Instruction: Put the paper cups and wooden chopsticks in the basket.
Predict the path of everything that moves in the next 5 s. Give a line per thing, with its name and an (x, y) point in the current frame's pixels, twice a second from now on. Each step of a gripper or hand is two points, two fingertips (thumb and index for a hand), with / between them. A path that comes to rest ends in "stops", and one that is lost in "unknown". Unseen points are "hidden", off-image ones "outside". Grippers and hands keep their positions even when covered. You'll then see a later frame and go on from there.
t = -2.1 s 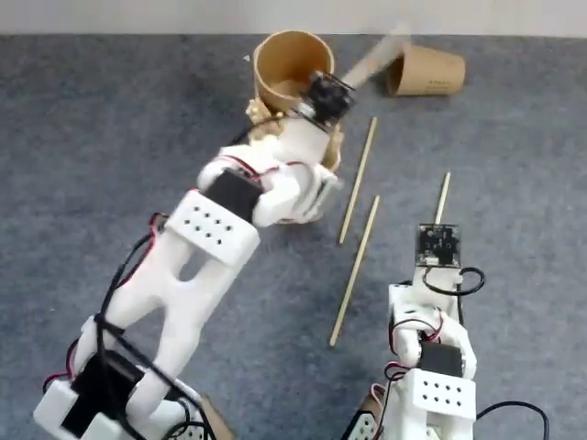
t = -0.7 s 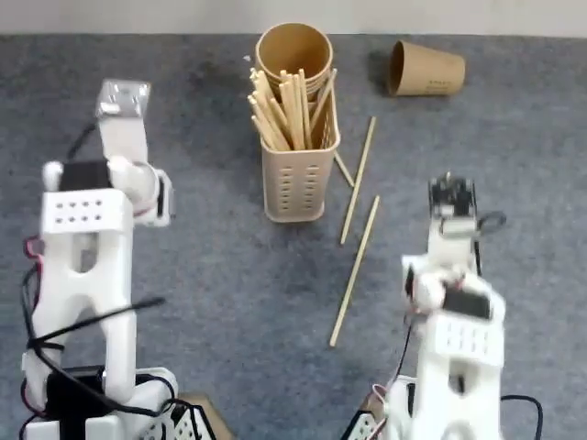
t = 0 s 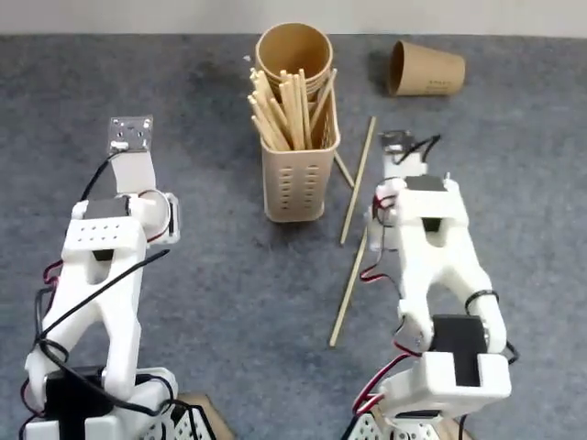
wooden chopstick: (355, 270) (355, 270) (374, 270) (415, 250) (434, 235) (435, 227) (461, 156) (413, 27) (396, 66) (378, 94) (351, 83)
wooden chopstick: (434, 243) (434, 243) (434, 243) (435, 243) (435, 242) (435, 241) (463, 160) (418, 30) (397, 70) (375, 101) (350, 90)
right gripper: (385, 225)/(409, 224) (360, 231)/(383, 227) (377, 236)/(396, 235) (416, 217)/(436, 219) (434, 210)/(451, 213) (434, 214)/(444, 216) (461, 137)/(471, 140) (419, 13)/(429, 15) (398, 40)/(409, 41) (375, 60)/(387, 60) (345, 46)/(360, 47)

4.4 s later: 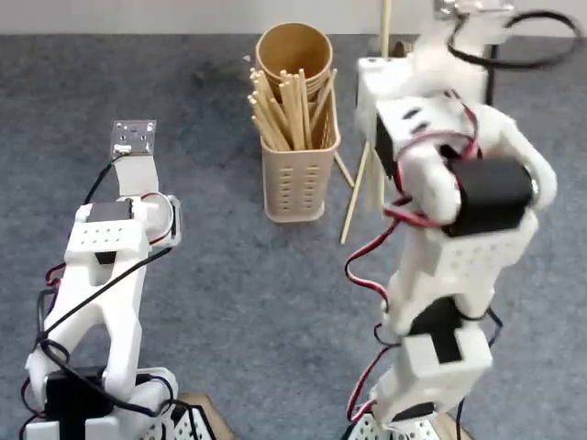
wooden chopstick: (383, 96) (357, 85) (330, 73) (310, 71) (318, 107) (316, 118) stops
wooden chopstick: (380, 103) (355, 92) (330, 82) (312, 79) (323, 109) (325, 116) stops
left gripper: (145, 212)/(156, 212) (145, 213)/(156, 213) (145, 214)/(156, 214) (145, 214)/(156, 214) (145, 214)/(156, 214) (145, 214)/(156, 214) (149, 215)/(160, 215) (142, 186)/(158, 186) (164, 118)/(211, 115) (220, 114)/(260, 115) (247, 121)/(278, 124)
right gripper: (381, 62)/(393, 62) (351, 49)/(365, 49) (322, 35)/(338, 36) (300, 31)/(322, 32) (308, 68)/(356, 66) (361, 86)/(391, 83) (374, 163)/(391, 162) (395, 212)/(407, 213) (392, 229)/(403, 229) stops

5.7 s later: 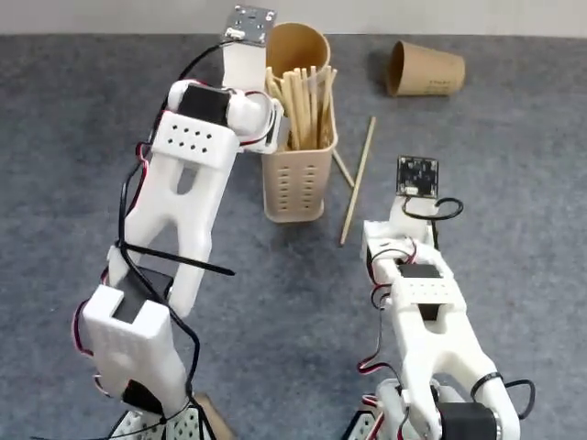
beige plastic basket: (296, 147) (295, 148) (278, 149) (256, 150) (238, 151) stops
stack of brown paper cups: (293, 63) (308, 69) (291, 71) (265, 72) (245, 72) stops
wooden chopstick: (314, 119) (292, 128) (267, 131) (242, 132) (221, 133) stops
wooden chopstick: (323, 118) (291, 126) (264, 128) (237, 129) (216, 130) stops
wooden chopstick: (358, 181) (360, 181) (360, 181) (360, 181) (360, 181) (360, 181) (360, 181) (356, 178) (336, 138) (304, 73) (261, 70)
wooden chopstick: (325, 137) (333, 130) (335, 129) (335, 129) (335, 129) (335, 129) (334, 129) (332, 127) hidden hidden hidden
left gripper: (249, 126)/(279, 128) (253, 126)/(270, 128) (220, 111)/(238, 113) (179, 93)/(201, 93) (117, 83)/(143, 81) (17, 112)/(35, 105) (59, 152)/(73, 148) (77, 156)/(90, 152) (85, 158)/(98, 155) stops
right gripper: (390, 231)/(401, 231) (390, 231)/(401, 231) (389, 231)/(400, 231) (387, 231)/(398, 231) (386, 231)/(397, 231) (378, 222)/(394, 221) (356, 189)/(376, 187) (353, 188)/(365, 186) (331, 145)/(342, 144) (296, 75)/(310, 74) (252, 60)/(271, 57)

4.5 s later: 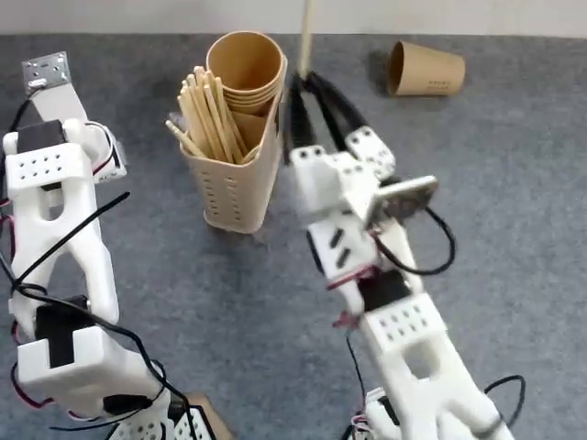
wooden chopstick: (304, 73) (261, 70) (235, 76) (235, 96) (234, 115) (234, 126) stops
wooden chopstick: hidden hidden (344, 113) (344, 113) (344, 113) (344, 113) (344, 113) (344, 113) (353, 118) (398, 136) (413, 139)
left gripper: (87, 159)/(100, 156) (87, 159)/(100, 156) (87, 159)/(100, 156) (87, 159)/(100, 156) (87, 159)/(100, 156) (87, 160)/(100, 156) (88, 161)/(101, 158) (89, 163)/(102, 159) (89, 164)/(102, 160) (88, 159)/(101, 155) (95, 140)/(107, 138)
right gripper: (296, 75)/(310, 74) (252, 60)/(271, 57) (245, 65)/(267, 60) (294, 100)/(315, 94) (343, 135)/(364, 129) (370, 159)/(390, 152) (370, 157)/(388, 150) (370, 155)/(385, 148) (375, 154)/(384, 148) (400, 153)/(409, 149) (417, 176)/(427, 174)

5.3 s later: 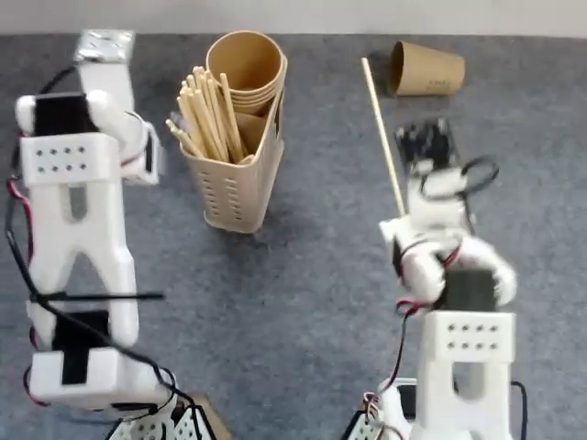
wooden chopstick: (389, 160) (370, 214) (363, 228) (361, 232) (369, 225) (376, 221) (377, 220) (377, 220) (377, 220) (391, 153) (313, 99)
left gripper: (122, 147)/(135, 148) (117, 223)/(129, 222) (117, 234)/(129, 234) stops
right gripper: (401, 231)/(411, 228) (385, 261)/(397, 256) (373, 262)/(392, 254) (361, 245)/(383, 237) (359, 239)/(378, 230) (374, 151)/(388, 146) (376, 157)/(391, 152) (371, 208)/(391, 202) (374, 225)/(386, 220) (386, 156)/(396, 155) (305, 90)/(316, 88)

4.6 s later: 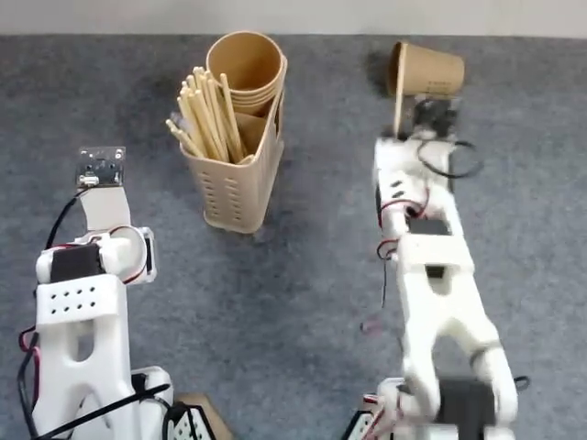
wooden chopstick: (396, 128) (283, 88) (223, 75) (243, 102) (263, 128) stops
right gripper: (390, 131)/(401, 131) (274, 75)/(285, 73) (244, 49)/(255, 46) (343, 69)/(355, 65) (442, 89)/(454, 85) (449, 64)/(465, 60) (418, 78)/(427, 76) (416, 108)/(426, 110) (393, 72)/(404, 72) (429, 85)/(441, 83) (459, 83)/(471, 81)
hand on the right: outside outside outside outside outside (526, 437)/(540, 375) (461, 436)/(458, 398) outside (405, 435)/(397, 402) (514, 437)/(512, 409) outside

